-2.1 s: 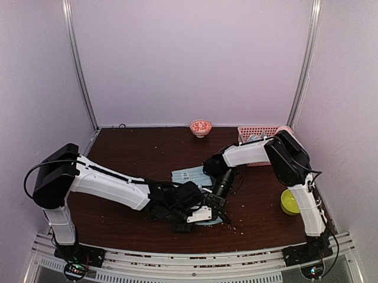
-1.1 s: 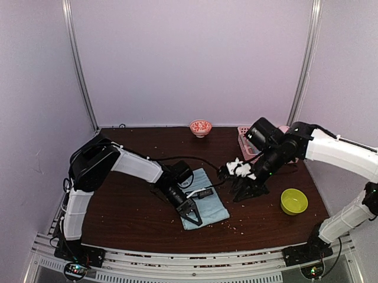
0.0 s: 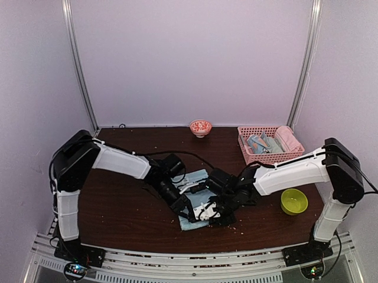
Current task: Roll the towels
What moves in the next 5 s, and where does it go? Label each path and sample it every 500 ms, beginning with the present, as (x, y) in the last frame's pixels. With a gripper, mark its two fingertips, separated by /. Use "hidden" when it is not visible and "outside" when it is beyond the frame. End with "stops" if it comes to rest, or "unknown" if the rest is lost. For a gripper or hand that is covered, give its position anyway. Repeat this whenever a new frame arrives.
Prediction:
robot's left gripper: (192, 217)/(194, 219) (171, 175)/(176, 184) (197, 212)/(199, 223) (197, 223)/(197, 226) (200, 229)/(200, 231) (199, 226)/(199, 227) (199, 228)/(199, 228) (199, 227)/(199, 229) (174, 187)/(180, 193) (197, 198)/(200, 211) (199, 221)/(200, 226)
robot's right gripper: (210, 224)/(209, 222) (210, 223)/(210, 223) (210, 223)/(210, 223) (210, 224)/(210, 223) (216, 188)/(216, 185) (234, 164)/(231, 156) (219, 229)/(215, 215) (211, 227)/(209, 220) (211, 229)/(210, 227) (210, 222)/(210, 221) (210, 222)/(210, 222)

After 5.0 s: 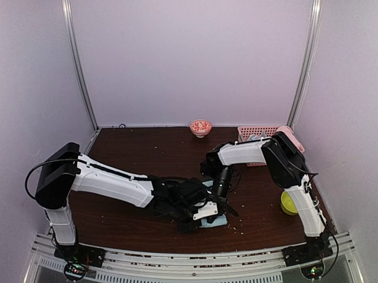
light blue towel: (201, 206) (204, 208) (204, 207) (204, 208) (202, 208) (200, 206) (201, 203) (201, 204) (201, 205) (206, 209) (213, 218)
robot's left gripper: (199, 222)/(200, 226) (201, 225)/(201, 227) (200, 221)/(201, 222) (201, 222)/(201, 222) (201, 221)/(202, 222) (173, 185)/(179, 191) (198, 200)/(202, 214) (198, 209)/(198, 221) (199, 207)/(199, 218) (202, 215)/(202, 218) (212, 230)/(212, 233)
robot's right gripper: (210, 222)/(210, 222) (213, 181)/(213, 176) (224, 172)/(221, 161) (218, 227)/(214, 215) (211, 223)/(210, 218) (207, 219)/(206, 216) (206, 211)/(206, 211) (206, 212)/(206, 211) (206, 212)/(206, 211) (211, 195)/(211, 192) (234, 142)/(236, 138)

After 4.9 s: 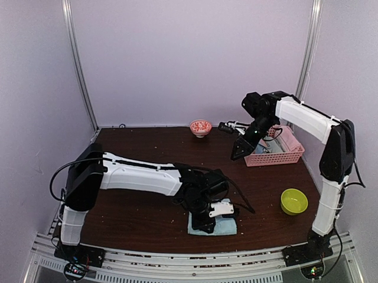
light blue towel: (213, 219) (214, 216) (214, 217) (213, 215) (210, 207) (210, 205) (211, 206) (208, 211) (205, 215) (208, 216) (211, 217)
robot's left gripper: (210, 229)/(210, 232) (212, 226)/(213, 226) (213, 225)/(213, 225) (209, 220)/(212, 221) (178, 173)/(184, 180) (205, 192)/(207, 205) (208, 203)/(207, 214) (207, 209)/(207, 213) (205, 223)/(205, 226) (210, 220)/(211, 221) (209, 218)/(210, 218)
robot's right gripper: (233, 158)/(235, 155) (245, 167)/(240, 154) (232, 230)/(228, 216) (222, 225)/(221, 219) (219, 213)/(219, 210) (220, 210)/(220, 209) (220, 211)/(220, 210) (224, 203)/(224, 199) (221, 166)/(223, 161) (242, 155)/(239, 142) (229, 220)/(225, 203)

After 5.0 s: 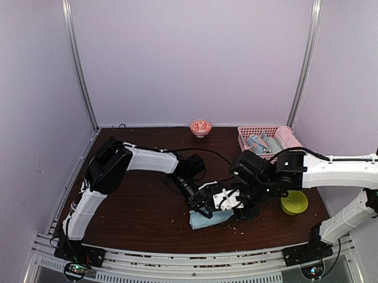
light blue towel: (211, 217) (211, 216) (210, 215) (194, 209) (206, 186) (224, 142) (248, 128) (255, 132) (255, 138) (254, 142) (255, 143)
blue and orange patterned towel: (258, 144) (258, 144) (258, 144) (258, 144) hidden (258, 144) (258, 144) (258, 145) (261, 145) (263, 145) (266, 145)
robot's left gripper: (209, 218)/(210, 218) (208, 217)/(209, 216) (207, 215)/(207, 215) (181, 198)/(185, 200) (157, 169)/(164, 173) (154, 173)/(160, 177) (155, 174)/(161, 178) (156, 176)/(162, 180) (156, 176)/(162, 180) (157, 179)/(163, 183) (158, 181)/(163, 185)
robot's right gripper: (228, 221)/(224, 204) (220, 225)/(217, 209) (215, 221)/(212, 208) (201, 213)/(200, 205) (209, 190)/(210, 184) (231, 136)/(235, 133) (255, 118)/(260, 117) (257, 133)/(262, 132) (248, 140)/(253, 139) (250, 148)/(255, 148) (255, 147)/(260, 147)

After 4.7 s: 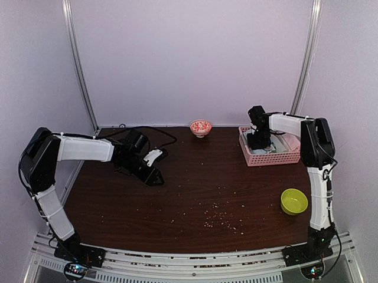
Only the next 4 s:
robot's left gripper: (157, 180)/(163, 184) (158, 181)/(163, 185) (158, 182)/(164, 186) (159, 183)/(165, 186) (159, 183)/(165, 187) (159, 184)/(165, 187) (159, 184)/(165, 188) (159, 185)/(165, 188) (153, 164)/(161, 169)
robot's right gripper: (254, 148)/(259, 147) (252, 148)/(260, 147) (251, 144)/(263, 143) (250, 131)/(261, 130) (247, 140)/(258, 138) (248, 133)/(260, 131) (266, 133)/(267, 133) (268, 146)/(268, 146) (269, 120)/(279, 118)

